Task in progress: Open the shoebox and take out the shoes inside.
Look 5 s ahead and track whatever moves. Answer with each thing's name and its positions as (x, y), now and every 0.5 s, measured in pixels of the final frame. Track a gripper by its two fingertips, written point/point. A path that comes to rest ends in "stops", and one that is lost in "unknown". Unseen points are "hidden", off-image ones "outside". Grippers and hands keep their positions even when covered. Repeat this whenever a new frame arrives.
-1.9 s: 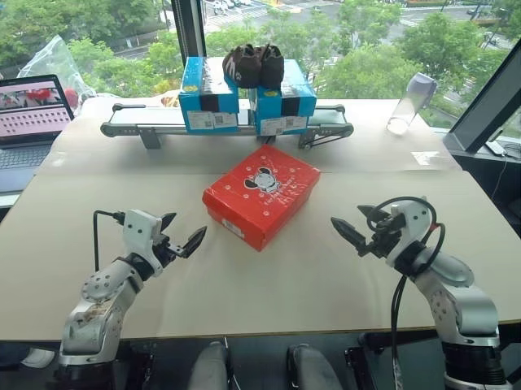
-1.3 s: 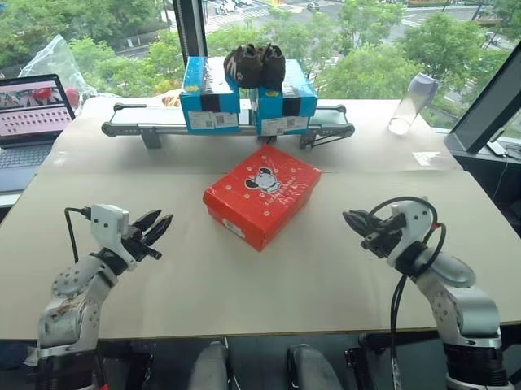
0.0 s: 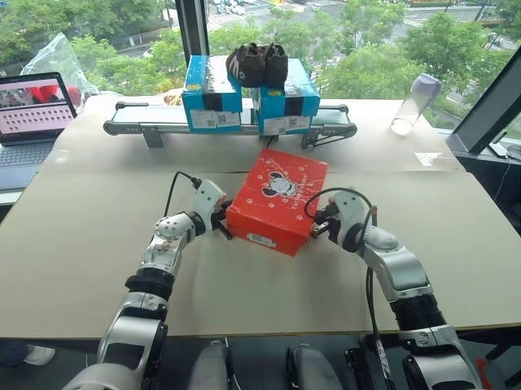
red shoebox: (277, 202) (272, 211) (268, 221) (266, 224) (264, 228) (265, 239) (266, 246) (266, 246) (266, 246) (257, 242) (251, 235)
left gripper: (235, 200)/(238, 202) (222, 223)/(224, 225) (208, 245)/(211, 248) (215, 227)/(217, 229) (224, 221)/(225, 224) (223, 231)/(225, 234) (192, 226)/(195, 228) (171, 198)/(187, 230) (169, 172)/(174, 226) (159, 183)/(163, 236) (95, 108)/(107, 181)
right gripper: (304, 214)/(303, 217) (313, 233)/(311, 236) (321, 252)/(320, 254) (324, 238)/(323, 241) (312, 222)/(311, 225) (308, 232)/(306, 234) (335, 228)/(333, 230) (355, 235)/(355, 236) (319, 253)/(319, 254) (290, 242)/(290, 245) (265, 195)/(265, 197)

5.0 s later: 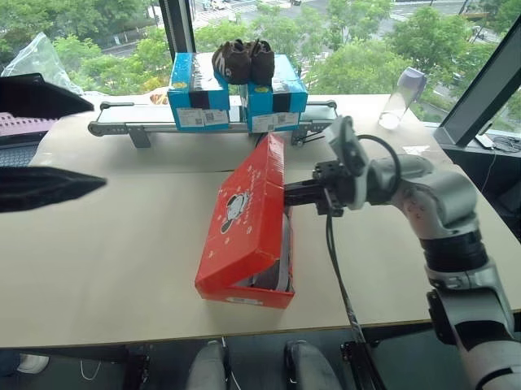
red shoebox: (251, 235) (217, 228) (218, 239) (218, 245) (218, 245) (217, 245) stops
grey shoe with white sole: hidden (222, 245) (222, 245) (222, 245) (222, 245) (221, 244) (216, 236) (222, 199) (337, 121) (354, 173) (344, 202)
left gripper: (95, 108)/(107, 181) (44, 123)/(69, 180) (63, 153)/(84, 204) (88, 171)/(104, 218) (111, 172)/(122, 217) (114, 173)/(125, 219) (116, 176)/(128, 223) (131, 181)/(139, 226) (150, 179)/(154, 222) (156, 177)/(160, 219) (156, 178)/(160, 220)
right gripper: (265, 195)/(265, 197) (168, 189)/(168, 191) (220, 193)/(220, 196) (259, 201)/(255, 216) (254, 217)/(255, 237) (235, 228)/(244, 247) (228, 228)/(232, 234) (230, 187)/(232, 191) (346, 125)/(347, 129) (363, 176)/(363, 180) (326, 182)/(326, 185)

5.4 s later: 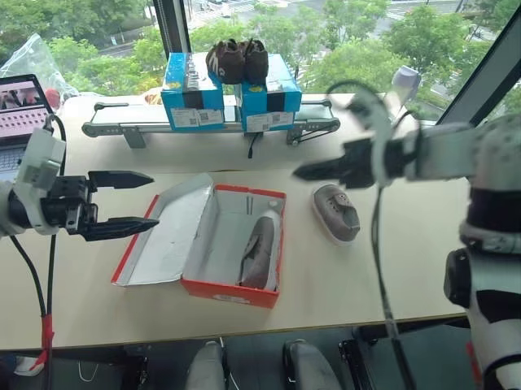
grey shoe with white sole: (262, 253) (262, 253) (262, 253) (260, 256) (258, 259) (273, 208) (330, 175) (386, 183) (395, 128) (376, 179) (369, 201)
left gripper: (155, 180)/(160, 222) (158, 181)/(164, 223) (157, 184)/(164, 225) (155, 183)/(163, 225) (153, 183)/(161, 225) (161, 179)/(169, 219) (171, 176)/(177, 216) (175, 179)/(181, 218) (175, 181)/(182, 219) stops
right gripper: (293, 171)/(293, 175) (266, 204)/(261, 234) (236, 215)/(248, 251) (243, 235)/(252, 257) (251, 255)/(256, 263) (271, 198)/(275, 202) (331, 161)/(335, 165) (390, 168)/(393, 171) (404, 106)/(404, 109) (387, 148)/(383, 162) (374, 161)/(370, 171)

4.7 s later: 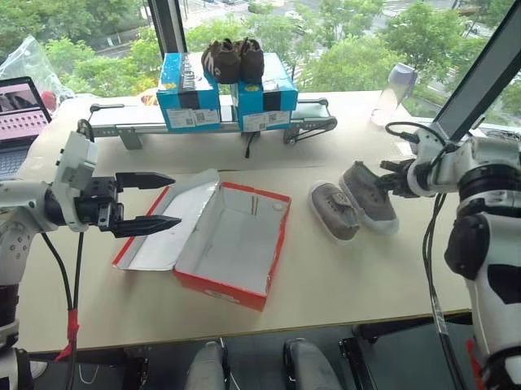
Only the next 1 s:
left gripper: (176, 181)/(182, 219) (177, 186)/(182, 225) (129, 154)/(150, 178)
right gripper: (380, 165)/(374, 184) (370, 158)/(367, 163) (358, 181)/(342, 196)

